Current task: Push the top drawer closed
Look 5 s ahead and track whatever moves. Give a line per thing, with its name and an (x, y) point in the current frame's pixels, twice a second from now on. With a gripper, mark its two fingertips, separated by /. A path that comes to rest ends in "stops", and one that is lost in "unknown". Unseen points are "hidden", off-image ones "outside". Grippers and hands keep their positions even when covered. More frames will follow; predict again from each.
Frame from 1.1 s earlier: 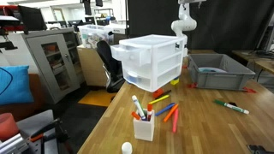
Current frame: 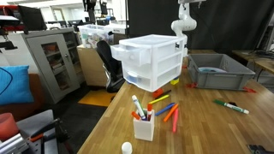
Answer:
translucent white plastic drawer: (142, 50) (142, 50) (142, 50) (142, 50) (142, 50) (142, 50) (143, 49) (144, 49) (146, 49) (149, 48) (151, 48)
gripper: (105, 15)/(94, 23) (104, 40)/(89, 44) (102, 43)/(86, 49) (97, 46)/(81, 54) (99, 53)/(90, 59) (107, 57)/(106, 58) (114, 57)/(114, 57) (119, 56)/(119, 56) (121, 55)/(121, 55) (125, 53)/(125, 53) (127, 52)/(127, 52)

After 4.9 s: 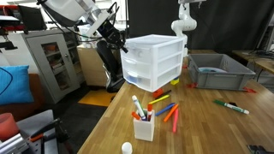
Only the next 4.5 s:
gripper: (127, 52)/(127, 52) (128, 52)/(128, 52) (128, 52)/(128, 52) (122, 50)/(116, 54) (101, 39)/(85, 46) (87, 45)/(70, 47) (77, 48)/(59, 48) stops

